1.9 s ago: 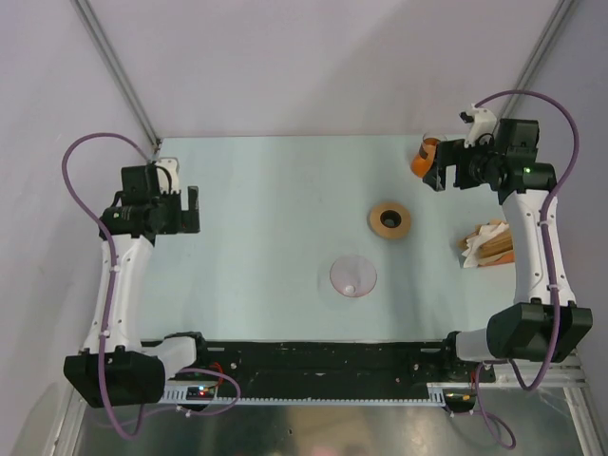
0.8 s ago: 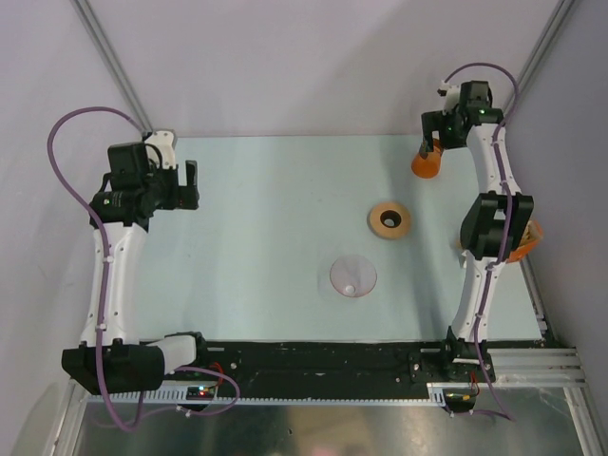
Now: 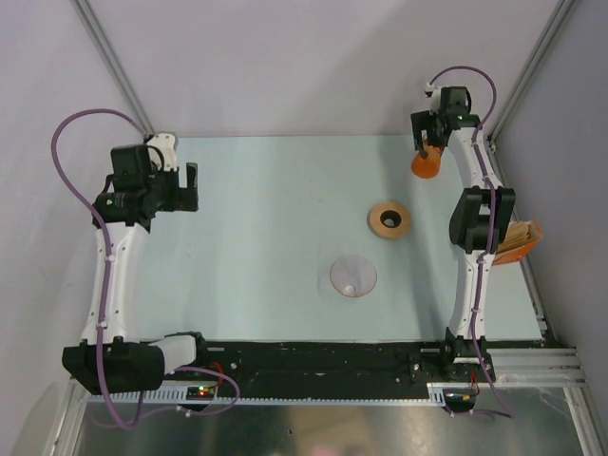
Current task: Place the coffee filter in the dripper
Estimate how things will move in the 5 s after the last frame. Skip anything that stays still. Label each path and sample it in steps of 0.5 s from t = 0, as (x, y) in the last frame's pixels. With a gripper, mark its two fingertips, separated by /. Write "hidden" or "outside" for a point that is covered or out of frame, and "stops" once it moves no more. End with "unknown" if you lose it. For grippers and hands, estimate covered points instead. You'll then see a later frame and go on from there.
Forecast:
glass carafe with orange liquid: (427, 158) (427, 158) (427, 158) (427, 158) (428, 159) (423, 160) (376, 167) (332, 201) (314, 234) (304, 253) (304, 253)
robot's left gripper: (160, 195)/(196, 197) (161, 194)/(197, 197) (161, 194)/(197, 197) (161, 194)/(196, 197) (161, 196)/(197, 200) (163, 196)/(198, 200) (163, 200)/(198, 204) (162, 210)/(198, 213) (169, 219)/(204, 223) (170, 224)/(205, 228) (169, 224)/(205, 228)
robot's right gripper: (420, 146)/(449, 140) (422, 142)/(452, 138) (415, 143)/(441, 138) (419, 143)/(431, 139) (421, 146)/(424, 145) (417, 148)/(417, 148) (367, 156)/(367, 156) (326, 201)/(326, 201) (305, 245)/(305, 245) (305, 259)/(305, 259) (309, 270)/(302, 244)

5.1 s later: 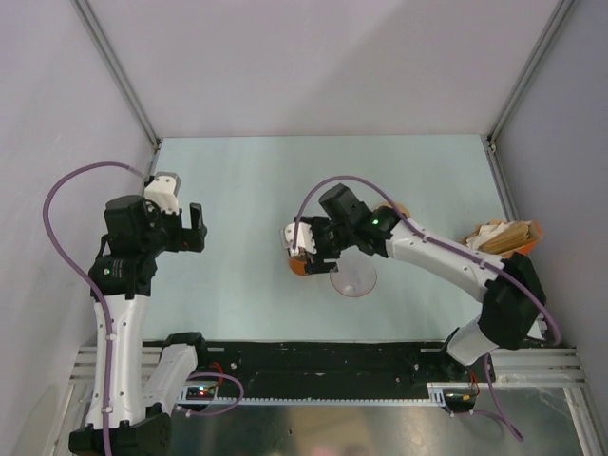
wooden ring holder: (389, 219) (389, 219) (389, 219) (389, 219) (387, 219) (385, 213) (350, 212) (313, 211) (304, 220) (303, 223) (304, 227)
robot's left gripper: (169, 224)/(205, 228) (178, 218)/(212, 221) (183, 216)/(216, 219) (184, 214)/(217, 218) (185, 214)/(218, 218) (184, 214)/(217, 218) (188, 202)/(220, 207) (249, 210)/(263, 210) (277, 220)/(281, 220) (281, 221)/(281, 221) (284, 229)/(284, 229)
robot's right gripper: (310, 268)/(303, 239) (377, 194)/(397, 191) (415, 225)/(428, 238) (408, 226)/(419, 236) (398, 224)/(406, 232) (400, 217)/(400, 217) (387, 189)/(387, 189) (336, 208)/(336, 208) (327, 217)/(327, 217) (325, 219)/(325, 219) (324, 227)/(324, 227)

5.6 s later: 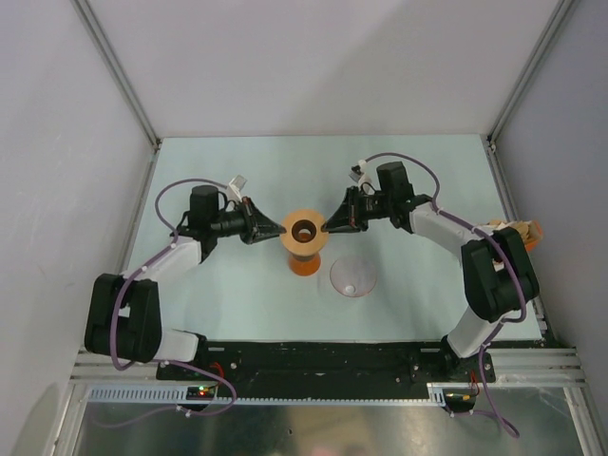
robot's left gripper: (285, 231)/(285, 231) (285, 231)/(285, 231) (284, 228)/(286, 225) (281, 229)/(284, 226) (278, 227)/(279, 225) (276, 227)/(278, 224) (274, 231)/(280, 225) (259, 227)/(273, 216) (197, 177)/(228, 189) (288, 226)/(307, 249) (304, 236)/(325, 254)
robot's right gripper: (323, 231)/(323, 231) (322, 232)/(324, 234) (319, 234)/(325, 238) (315, 235)/(319, 237) (314, 232)/(315, 232) (313, 231)/(314, 232) (310, 229)/(318, 233) (310, 222)/(325, 228) (348, 196)/(368, 183) (379, 245)/(401, 238) (373, 275)/(386, 272)

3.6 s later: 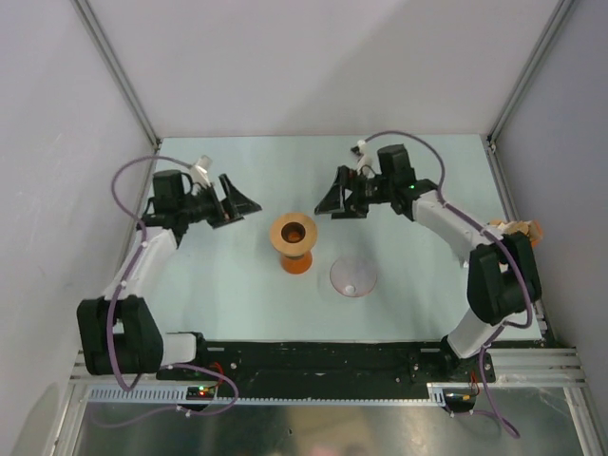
clear glass dripper cone: (352, 276) (352, 276) (352, 276) (352, 276) (355, 259) (338, 219) (311, 205) (302, 206) (293, 209) (290, 209) (286, 206)
robot's left gripper: (244, 216)/(260, 208) (198, 177)/(230, 193) (300, 239)/(319, 259) (302, 233)/(323, 252) (273, 224)/(296, 236) (279, 207)/(299, 215) (270, 209)/(287, 214) (270, 203)/(278, 205) (270, 206)/(274, 207) (256, 197)/(267, 199) (261, 199)/(264, 200)
robot's right gripper: (316, 211)/(332, 216) (357, 208)/(378, 192) (379, 257)/(399, 253) (371, 275)/(383, 273) (383, 262)/(383, 262) (362, 207)/(362, 207) (331, 200)/(331, 200) (322, 202)/(322, 202) (315, 208)/(315, 208) (313, 208)/(313, 208) (309, 205)/(309, 205)

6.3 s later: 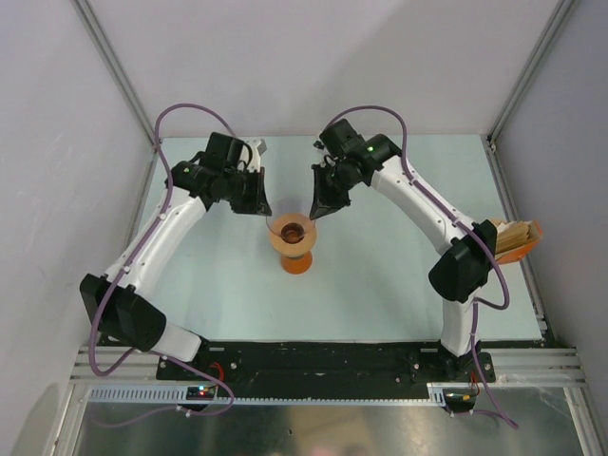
robot's left gripper: (271, 213)/(271, 213) (272, 214)/(272, 214) (273, 215)/(273, 215) (273, 216)/(273, 216) (272, 215)/(272, 215) (269, 224)/(280, 225) (255, 204)/(284, 207) (238, 183)/(266, 198) (246, 204)/(268, 226) (253, 217)/(271, 243) (258, 220)/(274, 246)
robot's right gripper: (312, 218)/(312, 218) (312, 219)/(312, 219) (313, 220)/(313, 220) (312, 220)/(312, 220) (312, 220)/(312, 220) (303, 218)/(316, 217) (294, 208)/(323, 207) (407, 144)/(430, 144) (488, 200)/(520, 179) (474, 233)/(476, 216) (472, 240)/(469, 228)

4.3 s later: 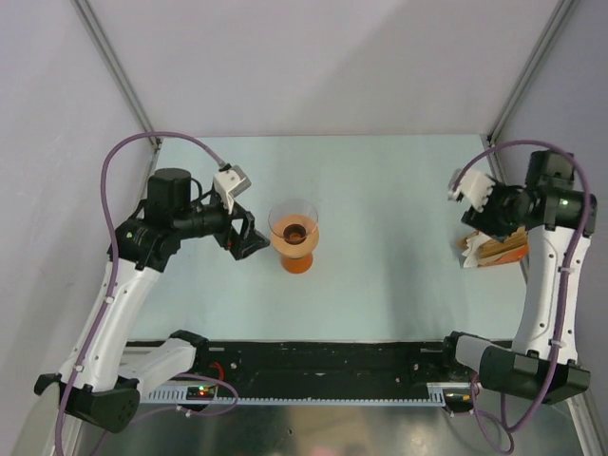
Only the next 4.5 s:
robot's left gripper: (250, 215)/(269, 240) (256, 219)/(273, 245) (259, 221)/(275, 246) (260, 223)/(276, 247) stops
robot's right gripper: (481, 227)/(491, 206) (472, 237)/(469, 223) (473, 244)/(469, 234) (474, 248)/(471, 239) (474, 249)/(472, 241) (473, 245)/(473, 244) (476, 243)/(476, 243) (476, 230)/(476, 230) (485, 232)/(483, 226) (486, 235)/(484, 230)

